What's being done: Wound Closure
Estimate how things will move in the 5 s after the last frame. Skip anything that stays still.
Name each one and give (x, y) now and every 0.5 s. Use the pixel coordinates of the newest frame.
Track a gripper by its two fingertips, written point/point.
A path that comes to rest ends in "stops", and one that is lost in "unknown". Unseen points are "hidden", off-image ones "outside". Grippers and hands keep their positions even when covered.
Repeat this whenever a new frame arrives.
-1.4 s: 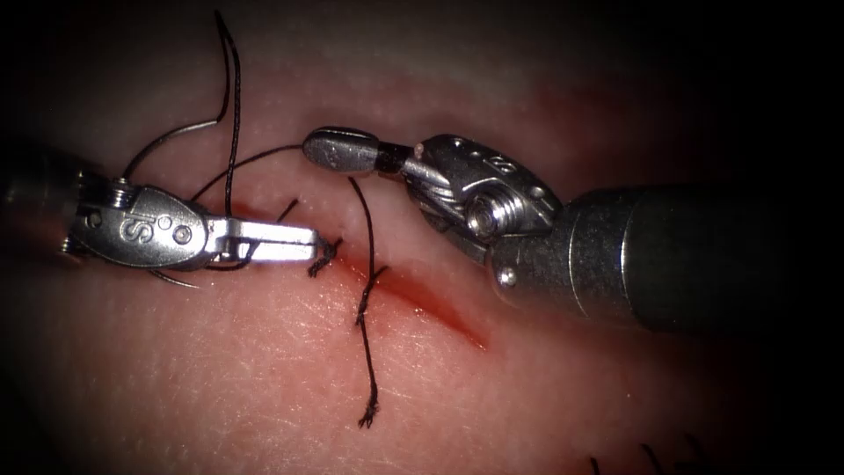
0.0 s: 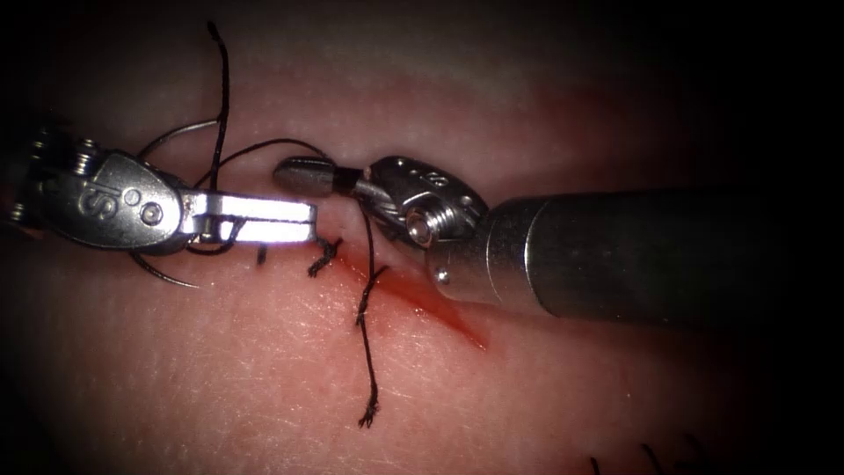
left gripper: (315, 211)/(314, 232) (345, 235)/(344, 256) (349, 245)/(348, 267) (337, 247)/(336, 269) (305, 240)/(306, 261) (287, 229)/(290, 249) (300, 227)/(303, 245) (322, 220)/(325, 236) (324, 183)/(326, 198) (318, 169)/(319, 185) (319, 168)/(320, 183)
right gripper: (276, 169)/(274, 177) (240, 179)/(240, 187) (212, 176)/(212, 184) (193, 143)/(189, 155) (228, 92)/(209, 124) (261, 66)/(234, 110) (277, 67)/(253, 117) (271, 86)/(259, 134) (279, 132)/(285, 178) (280, 175)/(300, 239) (256, 232)/(290, 298)

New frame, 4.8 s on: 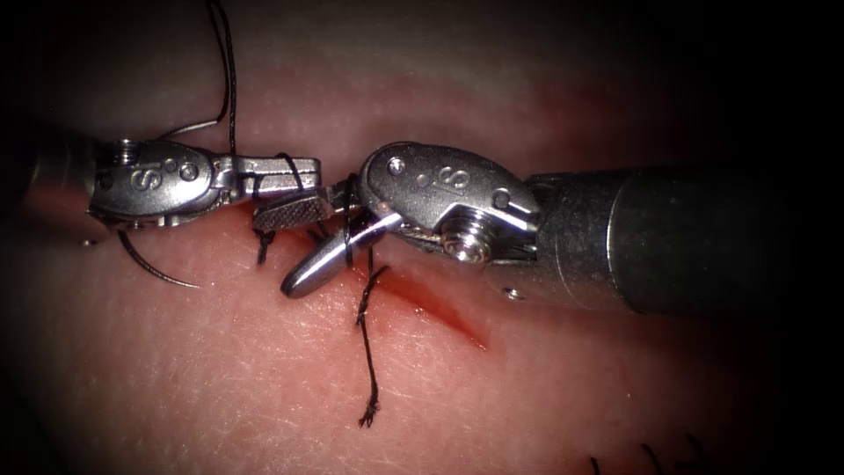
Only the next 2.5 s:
black suture thread: (290, 198) (290, 204) (290, 212) (291, 222) (293, 232) (295, 242)
left gripper: (319, 165)/(320, 181) (318, 176)/(318, 192) (314, 194)/(314, 211) (312, 209)/(312, 225) (311, 219)/(311, 235) (310, 228)/(310, 244)
right gripper: (255, 220)/(286, 292) (268, 254)/(304, 318) (282, 303)/(319, 363) (294, 340)/(334, 400) (306, 363)/(351, 425) (318, 386)/(369, 451)

